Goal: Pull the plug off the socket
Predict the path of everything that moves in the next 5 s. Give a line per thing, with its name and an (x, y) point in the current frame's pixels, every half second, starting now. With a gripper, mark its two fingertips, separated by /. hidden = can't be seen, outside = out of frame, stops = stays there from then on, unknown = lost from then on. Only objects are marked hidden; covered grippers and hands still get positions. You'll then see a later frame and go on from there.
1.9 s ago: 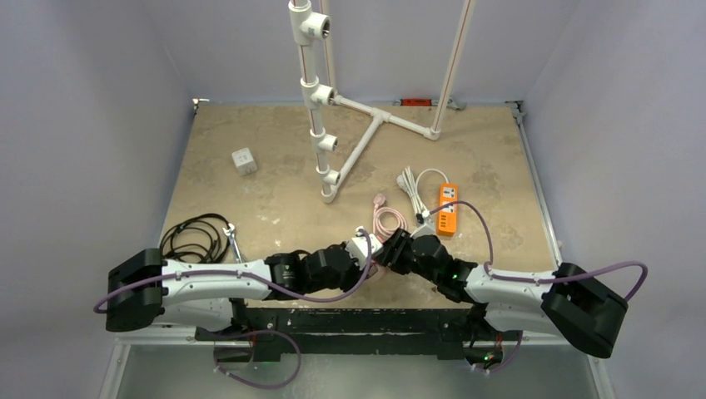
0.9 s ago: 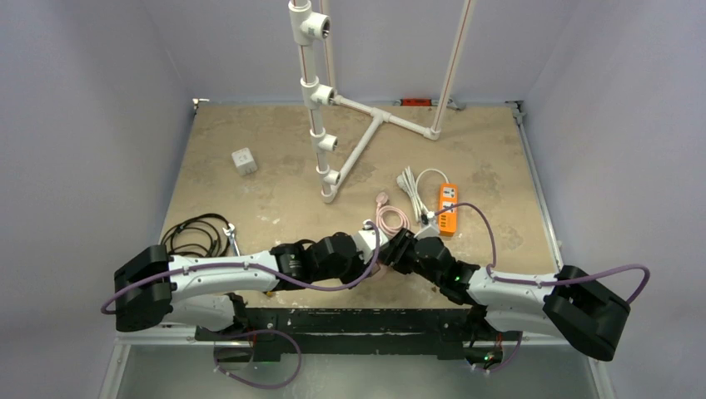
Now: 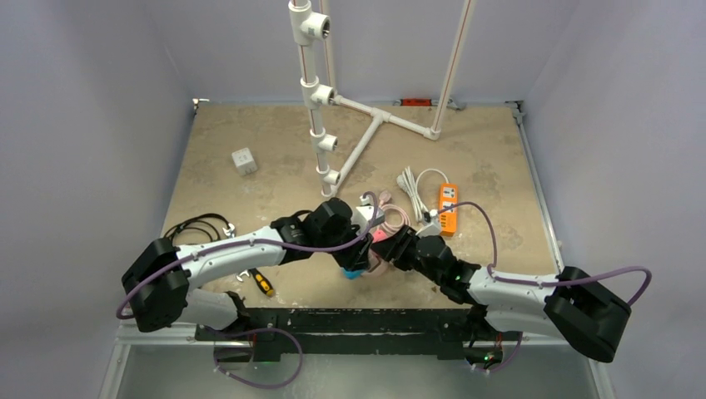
small brownish-pink plug: (373, 260) hidden (373, 259) hidden (364, 234) (345, 214) (289, 198) (260, 183) (255, 187) (252, 185) (248, 184)
robot's left gripper: (364, 259)/(369, 264) (367, 263)/(372, 270) (364, 258)/(368, 264) (363, 263)/(367, 270) (358, 234)/(363, 241) (339, 215)/(344, 221) (280, 198)/(288, 199) (252, 182)/(259, 180) (250, 191)/(257, 189) (242, 188)/(260, 182) (227, 180)/(251, 172)

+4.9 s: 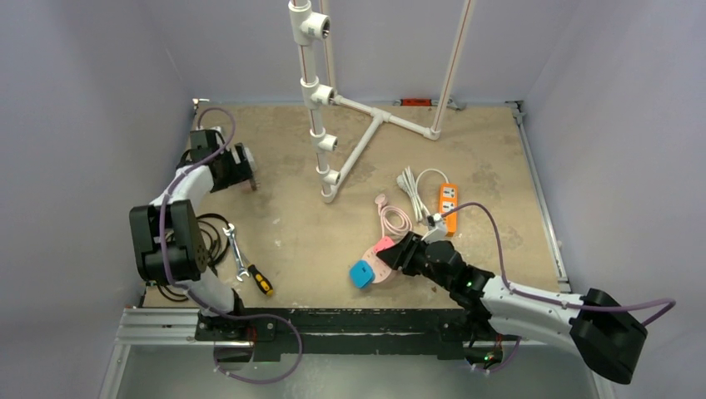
pink round socket with cord: (379, 260) (385, 257) (397, 239) (397, 241) (395, 241) (393, 241) (396, 245) (399, 245) (394, 247) stops
blue plug: (362, 274) (371, 272) (382, 252) (383, 256) (379, 256) (378, 256) (383, 259) (387, 260) (382, 265) stops
bright pink plug: (385, 247) (389, 244) (403, 224) (405, 227) (403, 227) (400, 227) (401, 231) (403, 231) (397, 231) stops
robot's left gripper: (229, 185)/(253, 176) (250, 181)/(275, 177) (325, 239)/(343, 243) (359, 258)/(372, 263) (365, 262)/(377, 265) (373, 265)/(379, 267) (375, 261)/(378, 261) (374, 252)/(380, 254) (363, 250)/(374, 267) (368, 266)/(379, 289) (371, 264)/(385, 288)
robot's right gripper: (379, 253)/(389, 256) (384, 248)/(395, 250) (397, 227)/(407, 227) (399, 232)/(407, 230) (395, 231)/(403, 229) (393, 232)/(401, 229) (394, 235)/(404, 232) (397, 236)/(408, 234) (391, 236)/(403, 236) stops

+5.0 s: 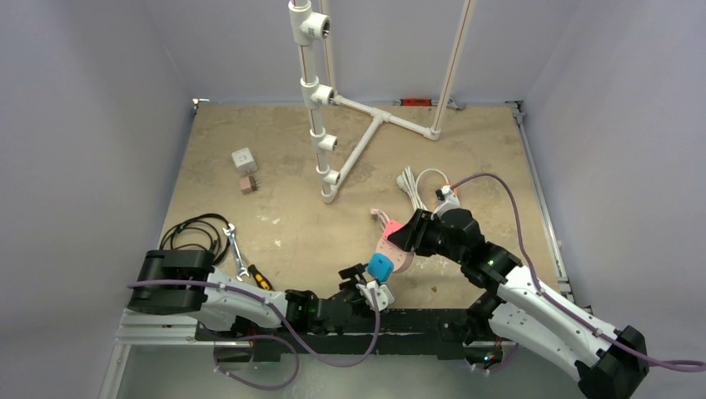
pink round socket with cord: (394, 250) (395, 248) (395, 248) (394, 251) (394, 256) (395, 260) (388, 260) (379, 256) (376, 252) stops
blue plug: (379, 268) (378, 260) (377, 258) (380, 266) (384, 275) (387, 280) hidden hidden hidden hidden hidden
bright pink plug: (394, 231) (394, 229) (394, 230) (390, 234) (387, 241) (386, 245) (379, 245) (371, 242) (367, 239) (365, 237) (369, 233)
robot's left gripper: (371, 264)/(385, 287) (367, 254)/(380, 269) (365, 252)/(377, 268) (375, 265)/(382, 285) (378, 271)/(382, 283) (384, 276)/(385, 281) (378, 274)/(380, 279) (371, 270)/(374, 274) (369, 267)/(372, 271) (368, 266)/(371, 270) (377, 260)/(381, 265)
robot's right gripper: (390, 236)/(401, 238) (391, 232)/(402, 235) (390, 234)/(402, 236) (386, 237)/(398, 237) (384, 246)/(396, 243) (383, 252)/(396, 249) (376, 248)/(397, 244) (381, 253)/(400, 250) (377, 253)/(392, 250) (377, 251)/(385, 249) (382, 243)/(391, 241)

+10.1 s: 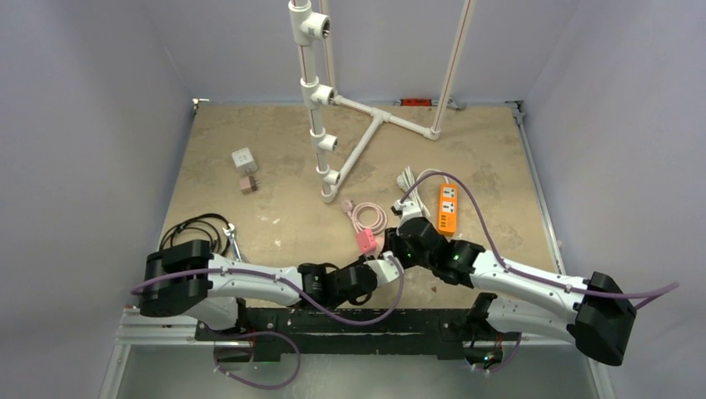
bright pink plug: (366, 240) (366, 230) (366, 230) (365, 237) (363, 230) (364, 228) (359, 236) (358, 227) (360, 226) (359, 233) hidden
robot's left gripper: (366, 270)/(368, 274) (364, 255)/(366, 260) (365, 258)/(368, 263) (365, 267)/(368, 271) (360, 258)/(363, 262) (361, 256)/(363, 261) (357, 266)/(359, 271) (354, 255)/(356, 260) (357, 254)/(360, 258) (356, 263)/(358, 268) (348, 242)/(351, 247)

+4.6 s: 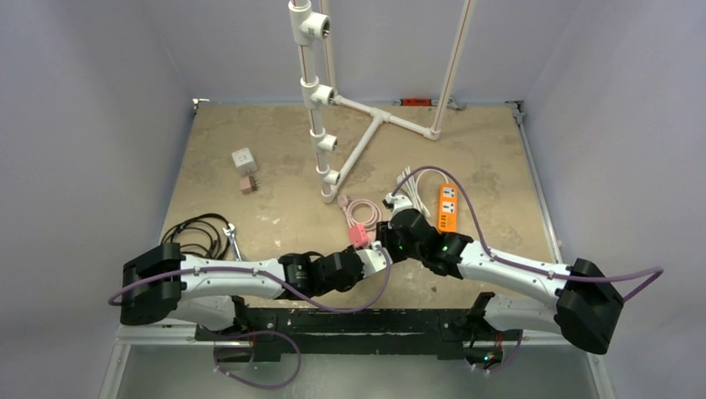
pink round socket with cord: (371, 248) (374, 244) (393, 238) (402, 233) (402, 235) (401, 239) (400, 239) (398, 239) (389, 244) (378, 255) (370, 272)
blue plug: hidden hidden hidden (303, 199) (268, 190) (255, 200) stops
bright pink plug: (359, 235) hidden (385, 222) (394, 216) (393, 219) (390, 224) (388, 225) (386, 225) (378, 231) (366, 243) (357, 262)
robot's left gripper: (356, 263)/(358, 268) (346, 238)/(349, 242) (337, 230)/(341, 234) (303, 204)/(308, 205) (262, 182)/(267, 181) (255, 197)/(259, 196) (251, 197)/(259, 193) (240, 199)/(261, 188) (247, 200)/(268, 192) (290, 214)/(309, 215) (335, 243)/(349, 254)
robot's right gripper: (371, 252)/(379, 250) (376, 251)/(385, 249) (397, 240)/(405, 239) (406, 234)/(414, 233) (407, 236)/(416, 234) (405, 240)/(413, 238) (404, 241)/(412, 239) (400, 241)/(409, 239) (396, 245)/(403, 243) (385, 254)/(392, 251) (376, 269)/(382, 265)

